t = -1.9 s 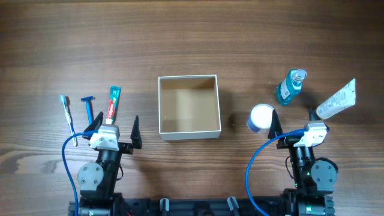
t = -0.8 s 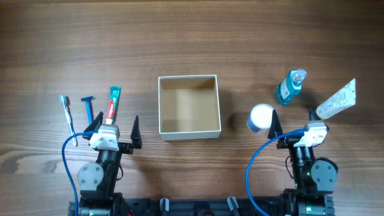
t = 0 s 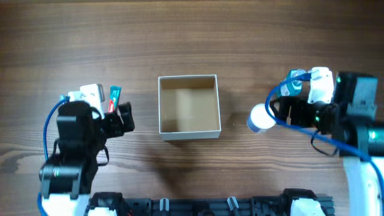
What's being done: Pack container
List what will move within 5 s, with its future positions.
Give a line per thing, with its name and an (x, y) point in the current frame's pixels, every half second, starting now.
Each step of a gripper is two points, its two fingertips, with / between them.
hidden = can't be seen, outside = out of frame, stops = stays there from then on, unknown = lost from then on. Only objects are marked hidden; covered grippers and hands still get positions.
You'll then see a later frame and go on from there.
round white-topped jar: (261, 118) (261, 118) (261, 118) (261, 118) (250, 108) (206, 65) hidden hidden (173, 92) stops
robot's left gripper: (96, 109)/(129, 105) (102, 113)/(134, 108) (102, 112)/(134, 108) (102, 112)/(134, 107) (102, 112)/(134, 107) (91, 125)/(123, 115) stops
robot's right gripper: (273, 103)/(305, 102) (252, 109)/(284, 111) (250, 109)/(279, 113) (250, 118)/(275, 122) (252, 119)/(274, 122) (186, 85)/(209, 69) (168, 99)/(188, 88) (166, 95)/(187, 85) (172, 97)/(193, 88) (302, 60)/(336, 71) (284, 80)/(310, 85)

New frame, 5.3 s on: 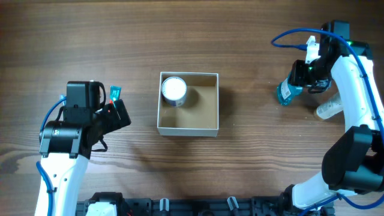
teal mouthwash bottle: (290, 87) (285, 85) (247, 82) (201, 86) (197, 90) (193, 91) stops
white lotion tube: (338, 101) (338, 101) (338, 101) (338, 101) (338, 101) (338, 101) (338, 101) (338, 101) (337, 101) (322, 102) (275, 92)
robot's right gripper: (290, 81)/(304, 83) (292, 82)/(301, 83) (241, 70)/(253, 67) (194, 80)/(205, 79) (191, 84)/(201, 83) (183, 87)/(202, 84) (222, 46)/(253, 41) (350, 68)/(382, 86) (338, 91)/(345, 95) (332, 94)/(333, 95) (248, 65)/(249, 65)

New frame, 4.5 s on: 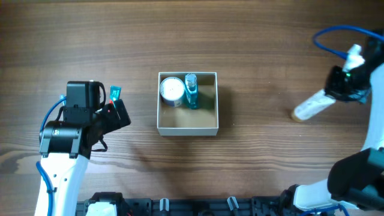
white lotion tube: (319, 103) (272, 92) (226, 81) (207, 77) stops
robot's left gripper: (90, 123)/(122, 112) (90, 123)/(122, 112) (90, 123)/(122, 112) (90, 123)/(122, 112) (90, 123)/(122, 112) (90, 122)/(122, 111) (89, 109)/(121, 98) (94, 107)/(122, 100) (100, 112)/(127, 107) (112, 112)/(117, 111) (112, 96)/(112, 96)
robot's right gripper: (328, 94)/(329, 94) (243, 66)/(244, 66) (214, 68)/(215, 68) (203, 70)/(220, 67) (259, 25)/(297, 28) (283, 80)/(313, 87) (292, 108)/(319, 124) (289, 106)/(316, 121) stops

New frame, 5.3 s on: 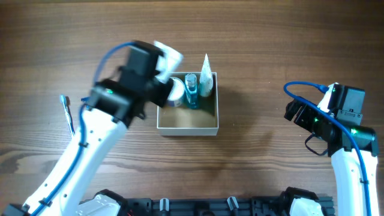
blue razor: (89, 112) (89, 112) (89, 112) (89, 112) (89, 112) (93, 109) (110, 96) (126, 82) (153, 93) (186, 119) (188, 113)
robot's left gripper: (161, 78)/(161, 78) (187, 108)/(187, 109) (189, 115)/(189, 115) (170, 98)/(185, 125) (75, 104)/(104, 93) (85, 108)/(111, 98) (96, 110)/(101, 108) (104, 104)/(104, 104) (191, 110)/(191, 110) (191, 116)/(191, 118) (179, 97)/(189, 125)

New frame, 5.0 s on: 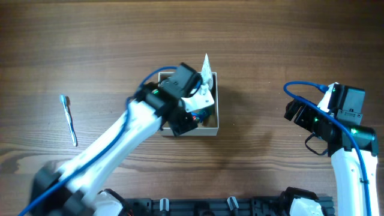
blue and white toothbrush: (69, 120) (69, 120) (69, 120) (73, 118) (88, 104) (125, 75) (196, 108) (190, 111) (190, 115) stops
robot's left gripper: (179, 97)/(189, 125) (37, 97)/(71, 86) (61, 126)/(86, 112) (72, 120)/(77, 116) (76, 117)/(76, 117) (113, 73)/(113, 73) (197, 106)/(197, 106) (186, 110)/(186, 111) (183, 105)/(188, 120) (123, 88)/(130, 92) (140, 106)/(140, 106)

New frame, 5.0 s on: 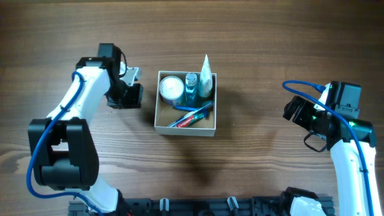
open white cardboard box: (186, 104) (192, 104) (196, 103) stops
round white-topped jar: (172, 91) (175, 92) (180, 91) (183, 89) stops
teal mouthwash bottle: (191, 89) (195, 89) (199, 88) stops
white lotion tube: (205, 78) (208, 77) (213, 75) stops
red and green toothpaste tube: (191, 121) (196, 120) (200, 119) stops
blue razor: (191, 110) (195, 109) (200, 109) stops
blue and white toothbrush: (190, 115) (195, 115) (199, 113) stops
robot's left gripper: (140, 106)/(140, 106) (163, 111)/(163, 111) (147, 97)/(166, 99) (122, 51)/(154, 54) (110, 55)/(145, 55) (101, 110)/(136, 108) (102, 113)/(136, 110) (102, 113)/(136, 111) (102, 113)/(136, 111) (102, 113)/(136, 111) (84, 112)/(114, 105)
robot's right gripper: (287, 108)/(314, 122) (287, 108)/(314, 122) (292, 92)/(320, 105) (296, 41)/(332, 41) (294, 64)/(329, 65) (298, 110)/(334, 114) (297, 109)/(333, 114) (278, 109)/(313, 105) (269, 113)/(302, 108) stops

